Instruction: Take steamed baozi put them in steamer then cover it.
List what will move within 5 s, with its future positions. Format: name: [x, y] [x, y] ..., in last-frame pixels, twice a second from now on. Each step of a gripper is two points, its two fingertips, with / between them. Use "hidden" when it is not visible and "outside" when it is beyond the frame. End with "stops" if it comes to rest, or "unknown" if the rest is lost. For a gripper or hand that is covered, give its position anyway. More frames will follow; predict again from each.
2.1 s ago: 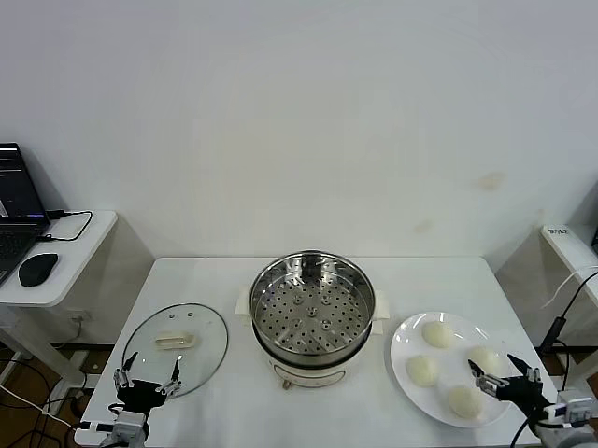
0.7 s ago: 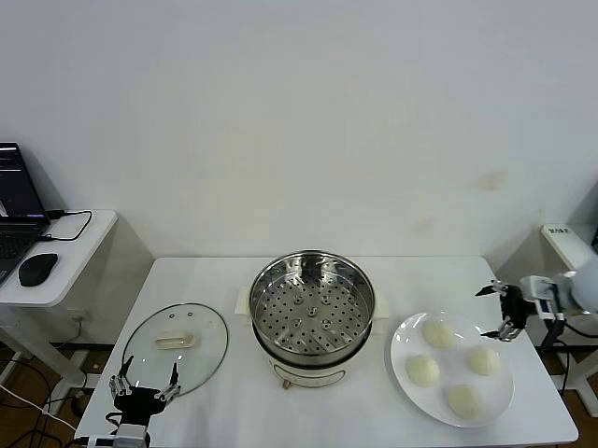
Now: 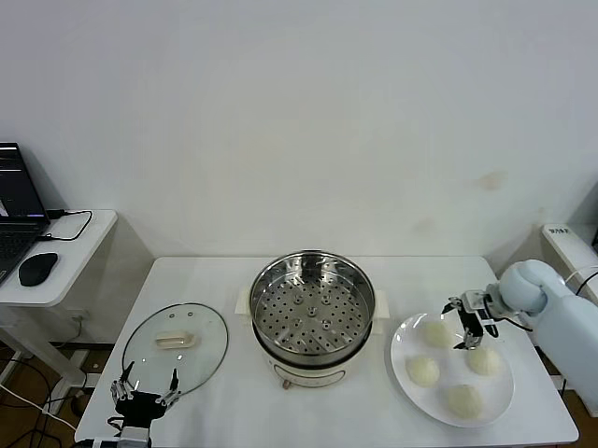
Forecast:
white baozi: [438, 334] [438, 334] [439, 332] [415, 306] [369, 261] [334, 236] [319, 251] [307, 265] [307, 272] [308, 278] [308, 283]
robot's right gripper: [443, 316]/[452, 348] [436, 319]/[445, 351] [440, 324]/[445, 345] [428, 288]/[432, 309] [368, 230]/[375, 250] [312, 231]/[330, 248] [298, 252]/[320, 261] [298, 267]/[320, 274] [297, 278]/[319, 285] [296, 278]/[322, 287] [296, 265]/[327, 282]

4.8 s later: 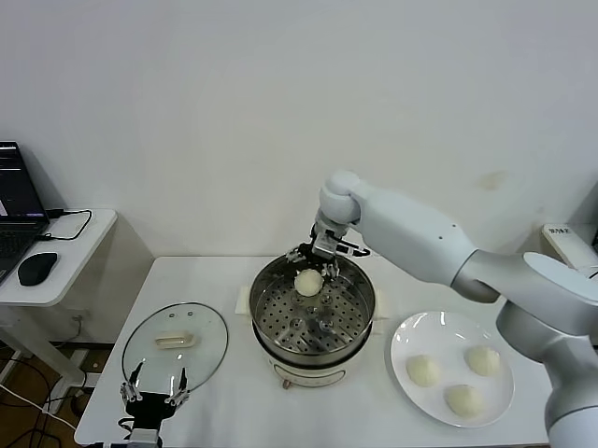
white baozi: [422, 371] [422, 371] [422, 371] [422, 371] [422, 371] [422, 371] [422, 370] [421, 370] [421, 370] [429, 357] [408, 321]
robot's right gripper: [292, 271]/[324, 285] [318, 246]/[344, 274] [382, 255]/[396, 290] [420, 292]/[431, 328] [428, 327]/[438, 363] [424, 342]/[434, 378] [423, 350]/[434, 385] [423, 354]/[433, 389] [421, 357]/[429, 387] [429, 355]/[433, 375] [428, 306]/[431, 326]

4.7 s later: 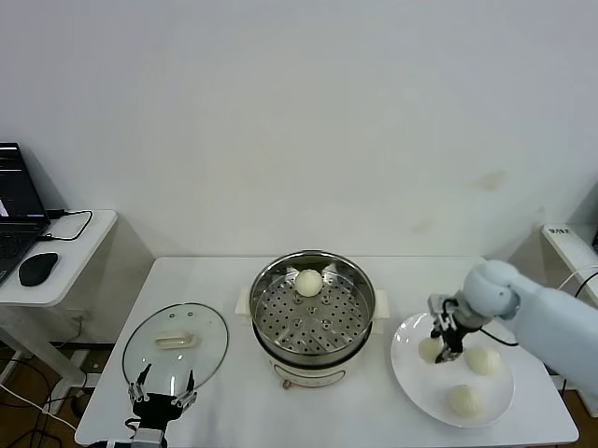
white baozi: [433, 350] [392, 302] [342, 274] [297, 283] [281, 301] [279, 307] stops
robot's right gripper: [434, 341]/[438, 361] [407, 282]/[410, 301] [339, 262]/[343, 281] [293, 279]/[298, 297] [282, 297]/[286, 315] [279, 293]/[286, 324] [308, 273]/[316, 306] [383, 273]/[394, 310] [442, 327]/[457, 366] [457, 360]/[474, 400] [462, 380]/[478, 420]

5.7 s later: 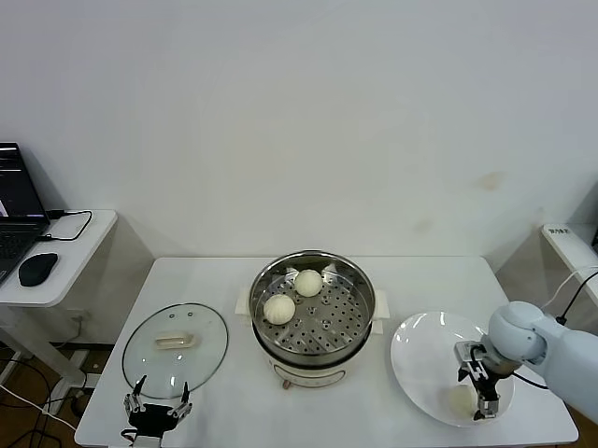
white baozi: [464, 400] [462, 399] [460, 357] [404, 291] [353, 267] [325, 275] [313, 294] [313, 314] [308, 329] [306, 334] [306, 335]
robot's left gripper: [146, 375]/[186, 381] [148, 374]/[188, 381] [148, 369]/[188, 376] [138, 363]/[180, 368] [130, 361]/[174, 364] [128, 361]/[172, 363] [125, 359]/[169, 361] [127, 359]/[170, 361] stops
robot's right gripper: [463, 384]/[476, 421] [465, 389]/[474, 415] [461, 350]/[467, 373] [413, 271]/[419, 294] [348, 254]/[360, 276] [318, 265]/[338, 282] [304, 287]/[327, 299] [303, 309]/[327, 314] [297, 327]/[322, 330] [295, 332]/[320, 335] [287, 321]/[325, 328]

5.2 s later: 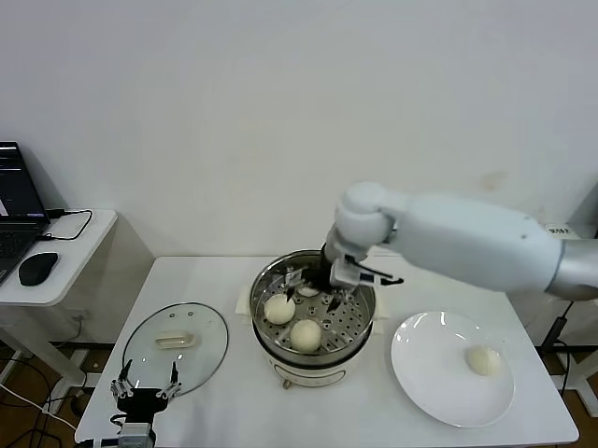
white baozi: [483, 360] [483, 360] [483, 360] [483, 360] [483, 360] [483, 360] [483, 358] [481, 349] [478, 340] [416, 269] [362, 270]
robot's left gripper: [132, 359]/[175, 361] [138, 356]/[181, 359] [141, 353]/[183, 356] [142, 360]/[184, 363] [143, 360]/[184, 364] [144, 363]/[185, 367] [145, 364]/[186, 367] [146, 364]/[186, 368] [146, 359]/[186, 363] [137, 349]/[179, 353] [132, 343]/[174, 347]
robot's right gripper: [290, 304]/[328, 316] [345, 256]/[367, 290] [423, 284]/[434, 320] [465, 324]/[476, 359] [483, 339]/[494, 374] [486, 344]/[496, 378] [482, 344]/[491, 378] [483, 350]/[489, 375] [481, 335]/[486, 357] [422, 264]/[425, 286] [362, 257]/[366, 278]

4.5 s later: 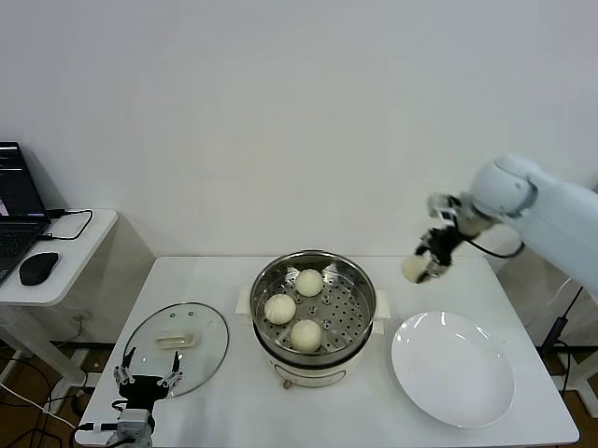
white baozi: [416, 269] [362, 270] [347, 283] [341, 299] stops
robot's left gripper: [137, 349]/[179, 353] [132, 343]/[174, 347] [131, 343]/[174, 347] [132, 346]/[174, 349] [134, 345]/[177, 348] [130, 342]/[174, 344] [129, 328]/[173, 332] [130, 316]/[164, 332] [152, 324]/[168, 345] [154, 323]/[164, 346] [158, 317]/[166, 341]
robot's right gripper: [422, 264]/[425, 286] [362, 257]/[366, 278] [345, 279]/[349, 300] [343, 294]/[348, 316] [344, 274]/[349, 306] [347, 191]/[336, 223] [410, 181]/[381, 203] [470, 254]/[436, 259] [503, 298]/[468, 297] [512, 313]/[477, 311] [518, 321]/[482, 318]

